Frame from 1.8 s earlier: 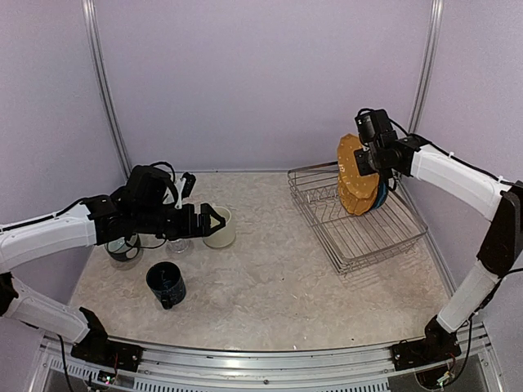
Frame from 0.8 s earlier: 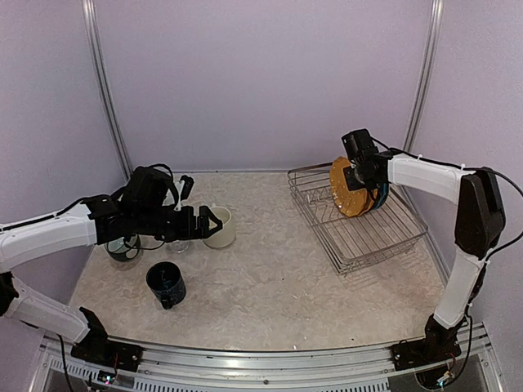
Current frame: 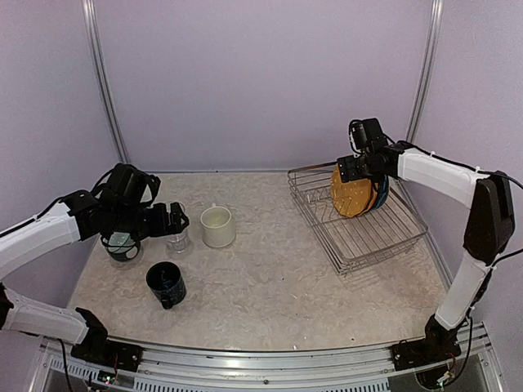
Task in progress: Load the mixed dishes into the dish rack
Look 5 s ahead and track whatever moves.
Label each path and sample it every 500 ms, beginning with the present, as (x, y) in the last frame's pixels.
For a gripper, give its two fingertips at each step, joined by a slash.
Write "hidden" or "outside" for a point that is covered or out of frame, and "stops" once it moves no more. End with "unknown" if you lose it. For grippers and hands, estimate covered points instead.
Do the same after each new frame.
clear glass tumbler: (172, 220) (172, 220) (172, 220) (172, 220) (170, 212) (181, 186) (207, 174) (228, 175) (235, 178) (234, 178) (266, 172)
robot's left gripper: (157, 228)/(187, 222) (139, 218)/(165, 211) (150, 211)/(164, 209) (156, 217)/(160, 216) (157, 211)/(158, 211) (154, 183)/(154, 182) (192, 181)/(193, 180) (215, 180)/(215, 179) (225, 187)/(225, 186) (226, 186)/(226, 184) (220, 203)/(224, 184)
robot's right gripper: (344, 170)/(373, 164) (331, 166)/(362, 158) (325, 179)/(355, 170) (324, 186)/(353, 177) (321, 188)/(350, 179) (286, 184)/(313, 177) (252, 186)/(265, 188) (244, 184)/(249, 187) (243, 184)/(245, 187) (243, 181)/(245, 185) (261, 176)/(272, 179)

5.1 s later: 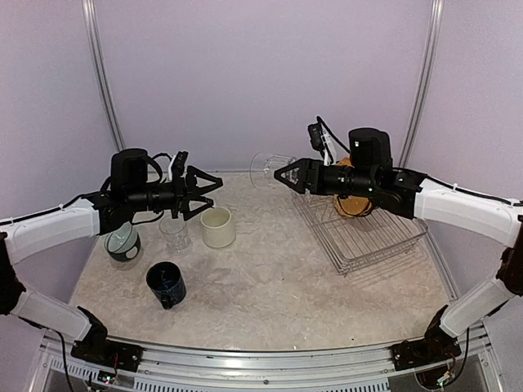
clear glass tumbler: (273, 171) (364, 193) (384, 218) stops
clear glass tumbler: (175, 233) (175, 233) (175, 233) (175, 233) (175, 233) (175, 233) (175, 233) (174, 231) (182, 218) (208, 188) (228, 185)
robot's left gripper: (213, 202)/(221, 183) (194, 203)/(212, 190) (194, 205)/(213, 192) (195, 209)/(215, 195) (189, 214)/(212, 202) (166, 228)/(193, 219) (148, 224)/(166, 219) (158, 230)/(164, 229) (162, 220)/(163, 220) (197, 197)/(197, 196) (221, 191)/(221, 190)
robot's right gripper: (277, 174)/(292, 176) (373, 192)/(395, 194) (387, 220)/(407, 221) (379, 217)/(398, 217) (374, 215)/(401, 214) (383, 194)/(412, 195) (377, 191)/(405, 191) (372, 193)/(399, 192) (345, 184)/(373, 181) (265, 192)/(284, 189) (243, 189)/(250, 191)

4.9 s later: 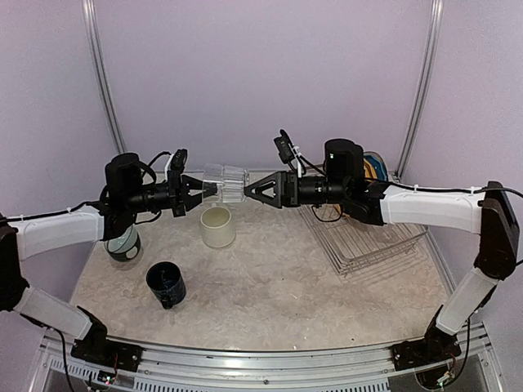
clear glass tumbler: (226, 183) (235, 189) (235, 189) (313, 168) (380, 208) (393, 225) (396, 229) stops
robot's left gripper: (215, 190)/(215, 189) (228, 195)/(228, 194) (232, 202)/(231, 195) (220, 209)/(225, 194) (208, 207)/(221, 197) (207, 210)/(222, 201) (207, 211)/(222, 202) (203, 213)/(220, 205) (169, 220)/(193, 210) (123, 225)/(149, 216) (125, 239)/(140, 237)
robot's right gripper: (245, 192)/(255, 193) (241, 191)/(244, 194) (242, 190)/(245, 193) (309, 171)/(325, 174) (378, 207)/(401, 206) (389, 220)/(411, 218) (388, 233)/(409, 229) (387, 234)/(409, 230) (389, 234)/(417, 228) (391, 204)/(420, 199) (381, 203)/(410, 197)

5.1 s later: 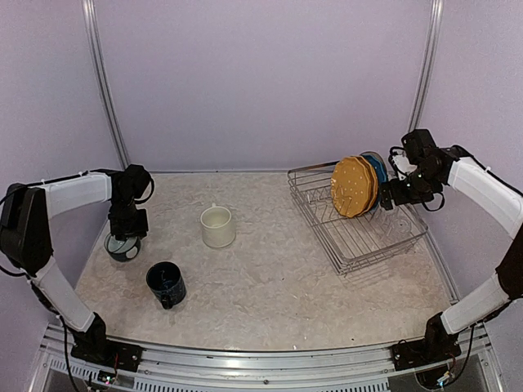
pale green bowl: (122, 238) (122, 241) (123, 242) (125, 228) (165, 201) (217, 192) (239, 190) (250, 188) (251, 188) (251, 189) (258, 193)
robot's left gripper: (127, 240)/(140, 238) (135, 239)/(141, 238) (139, 236)/(140, 236) (141, 223)/(142, 223) (168, 184)/(169, 183) (222, 174)/(222, 174) (237, 168)/(237, 167) (243, 174)/(243, 173) (244, 175)/(244, 174) (244, 176)/(244, 175) (252, 180)/(252, 174)
robot's right gripper: (381, 203)/(410, 197) (381, 204)/(410, 198) (378, 206)/(407, 200) (373, 197)/(402, 190) (317, 172)/(347, 162) (242, 203)/(270, 185) (234, 199)/(262, 182) (237, 198)/(261, 180) (240, 198)/(261, 182) (244, 198)/(261, 184) (250, 198)/(268, 185)

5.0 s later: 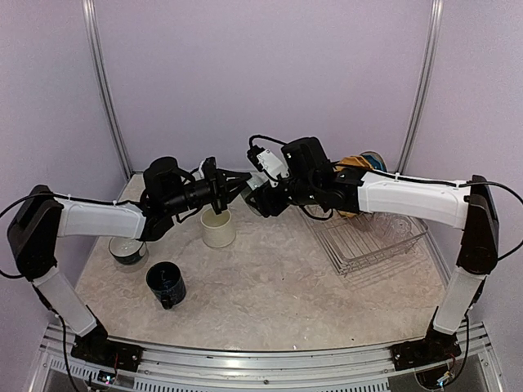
pale green bowl: (257, 193) (270, 190) (311, 179) (322, 179) (320, 186) (320, 191) (320, 195) (320, 199) stops
robot's left gripper: (250, 179)/(250, 176) (257, 181)/(255, 169) (252, 184)/(252, 172) (234, 186)/(235, 175) (218, 188)/(219, 176) (201, 188)/(202, 177) (187, 191)/(188, 180) (186, 192)/(188, 181) (187, 196)/(189, 184) stops
robot's right gripper: (249, 199)/(266, 186) (263, 197)/(281, 185) (309, 183)/(326, 169) (323, 175)/(333, 157) (321, 178)/(327, 160) (324, 185)/(329, 167) (322, 185)/(326, 167) (325, 186)/(329, 168) (321, 188)/(324, 169) (319, 188)/(321, 170) (318, 188)/(321, 164)

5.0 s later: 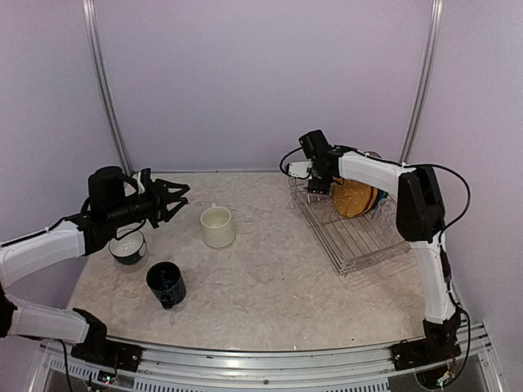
dark teal bowl with white interior: (127, 247) (127, 247) (127, 247) (127, 247) (129, 246) (141, 219) (201, 179) (256, 173) (266, 184) (251, 214) (239, 242)
robot's left gripper: (185, 198)/(187, 187) (163, 202)/(167, 191) (114, 217)/(128, 199) (99, 244)/(114, 229) (116, 259)/(122, 253) (132, 235)/(132, 234) (201, 192)/(201, 191) (257, 191)/(257, 190) (261, 203)/(262, 201) (236, 232)/(236, 231) (227, 260)/(228, 260)
robot's right gripper: (318, 188)/(321, 164) (321, 191)/(326, 167) (321, 195)/(329, 170) (308, 190)/(320, 164) (300, 200)/(312, 174) (284, 204)/(304, 176) (254, 184)/(276, 162) (254, 184)/(281, 173) (263, 190)/(293, 173) (292, 209)/(307, 166) (267, 259)/(267, 212)

